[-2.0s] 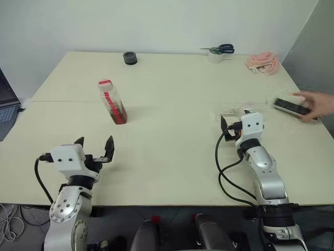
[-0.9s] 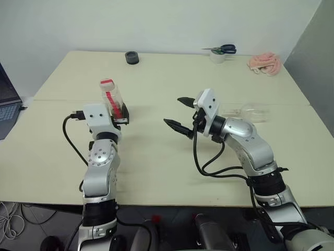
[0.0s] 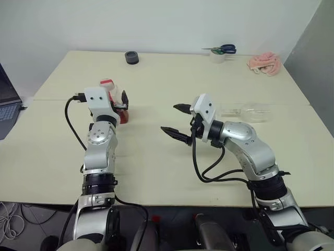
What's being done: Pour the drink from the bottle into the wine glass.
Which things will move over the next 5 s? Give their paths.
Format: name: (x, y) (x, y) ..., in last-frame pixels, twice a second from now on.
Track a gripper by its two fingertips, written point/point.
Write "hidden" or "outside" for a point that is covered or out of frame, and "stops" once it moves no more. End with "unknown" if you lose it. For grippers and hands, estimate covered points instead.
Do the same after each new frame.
clear drink bottle with red stripe: (114, 103) (115, 102) (125, 106) (150, 117) (160, 120) (167, 122) (169, 123) (168, 123) (170, 125) (174, 130) (181, 140)
white bottle cap with red stripe: (106, 84) (108, 83) (118, 87) (144, 96) (158, 99) (167, 100) (168, 101) (167, 101) (170, 103) (176, 108) (184, 120)
left gripper: (100, 92)/(124, 90) (104, 91)/(121, 89) (116, 93)/(130, 95) (141, 101)/(156, 110) (151, 105)/(167, 115) (159, 106)/(177, 116) (162, 106)/(181, 115) (161, 106)/(179, 115) (164, 108)/(180, 119) (169, 113)/(185, 125) (178, 122)/(193, 138)
right gripper: (160, 127)/(173, 106) (160, 128)/(173, 107) (155, 122)/(168, 101) (143, 108)/(156, 85) (143, 104)/(158, 87) (152, 106)/(159, 91) (156, 106)/(158, 92) (156, 107)/(165, 88) (156, 108)/(169, 94) (162, 109)/(169, 99) (174, 127)/(172, 112)

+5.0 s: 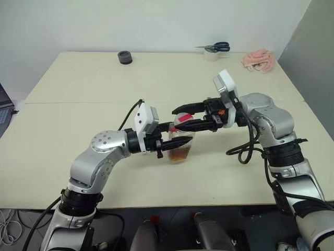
clear drink bottle with red stripe: (181, 140) (177, 135) (176, 131) (176, 130) (176, 130) (175, 130) (174, 130) (174, 130) (175, 131) (176, 129) (181, 127)
white bottle cap with red stripe: (184, 120) (179, 112) (180, 110) (179, 110) (179, 109) (178, 109) (176, 110) (177, 110) (178, 110) (179, 109) (184, 106)
left gripper: (178, 122)/(193, 138) (174, 117)/(188, 130) (172, 115)/(187, 128) (171, 114)/(186, 127) (171, 113)/(186, 126) (171, 113)/(186, 126) (170, 113)/(185, 127) (170, 114)/(186, 127) (171, 114)/(186, 127) (172, 113)/(187, 126) (176, 111)/(192, 123)
right gripper: (174, 127)/(172, 112) (173, 121)/(177, 95) (160, 110)/(177, 90) (159, 111)/(176, 94) (165, 114)/(180, 95) (175, 117)/(188, 97) (174, 116)/(187, 96) (167, 114)/(180, 99) (171, 116)/(175, 102) (176, 123)/(174, 100) (166, 110)/(174, 86)

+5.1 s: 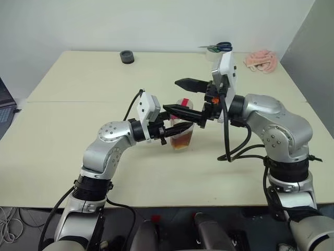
clear drink bottle with red stripe: (182, 126) (183, 124) (182, 125) (181, 125) (180, 125) (179, 126) (181, 128) (184, 127) (184, 124) (186, 120) (153, 108)
left gripper: (177, 110)/(193, 123) (177, 109)/(193, 122) (176, 109)/(192, 122) (175, 109)/(191, 122) (174, 109)/(190, 122) (173, 110)/(189, 123) (176, 112)/(193, 125) (178, 111)/(195, 125) (178, 108)/(195, 121) (181, 104)/(197, 117) (145, 94)/(162, 101)
right gripper: (163, 106)/(174, 82) (164, 104)/(181, 85) (169, 109)/(184, 90) (174, 117)/(187, 95) (171, 111)/(185, 90) (168, 107)/(179, 93) (173, 110)/(179, 98) (194, 119)/(200, 108) (225, 128)/(233, 122) (253, 136)/(263, 132) (209, 135)/(221, 123)

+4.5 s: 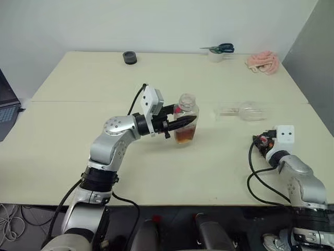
clear drink bottle with red stripe: (186, 120) (153, 108) (120, 96) (102, 104) (99, 110) (99, 110) (99, 110) (90, 115) stops
clear wine glass: (243, 111) (243, 111) (243, 111) (248, 113) (248, 113) (247, 113) (246, 113) (239, 111) (239, 111) (239, 111) (229, 105)
left gripper: (181, 104)/(197, 117) (145, 94)/(162, 101) (110, 85)/(126, 86) (91, 93)/(106, 92) (83, 102)/(109, 102) (116, 117)/(137, 122) (156, 130)/(172, 143) (166, 119)/(181, 135) (163, 120)/(179, 134) (160, 117)/(177, 132) (154, 120)/(172, 134)
right gripper: (253, 136)/(263, 132) (209, 135)/(221, 123) (166, 134)/(178, 113) (153, 134)/(165, 114) (151, 133)/(163, 113) (181, 121)/(187, 107) (218, 106)/(216, 97) (222, 114)/(221, 106) (225, 112)/(224, 101) (230, 111)/(229, 100) (220, 108)/(221, 102)

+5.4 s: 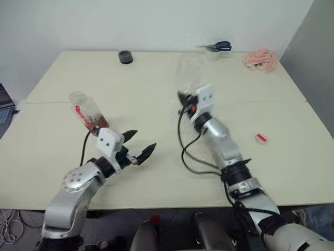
clear wine glass: (189, 79) (176, 113) (177, 113) (178, 113) stops
left gripper: (138, 130)/(156, 143) (119, 135)/(140, 147) (120, 133)/(141, 146) (104, 132)/(126, 142) (88, 130)/(111, 136) (74, 115)/(97, 120) (71, 106)/(95, 109) (74, 98)/(101, 101) (80, 100)/(108, 103) (79, 100)/(105, 102) (80, 98)/(99, 98)
right gripper: (178, 93)/(185, 94) (170, 122)/(180, 121) (166, 125)/(181, 120) (181, 132)/(196, 118) (192, 131)/(201, 109) (189, 111)/(194, 84) (185, 96)/(188, 66) (182, 93)/(187, 63) (181, 93)/(186, 62) stops

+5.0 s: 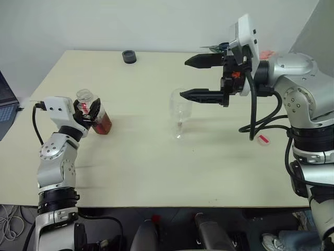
clear drink bottle with red stripe: (94, 112) (120, 72) (149, 63) (157, 70) (164, 76) (166, 70) (167, 66) (166, 63) (165, 60) (165, 57) (164, 56)
white bottle cap with red stripe: (264, 140) (275, 146) (267, 141) stops
clear wine glass: (180, 113) (193, 113) (183, 113) stops
left gripper: (80, 98)/(99, 98) (110, 54)/(132, 62) (161, 48)/(168, 68) (170, 58)/(172, 78) (179, 67)/(176, 87) (183, 63)/(179, 83) (185, 62)/(178, 81) (184, 62)/(177, 80) (184, 59)/(177, 78) (184, 56)/(176, 75) (183, 55)/(176, 75)
right gripper: (180, 94)/(184, 63) (219, 101)/(230, 77) (229, 142)/(246, 124) (231, 140)/(249, 122) (233, 138)/(251, 120) (230, 138)/(248, 121) (230, 136)/(248, 119) (229, 133)/(247, 115) (227, 129)/(246, 111) (226, 126)/(244, 107) (225, 125)/(243, 105)

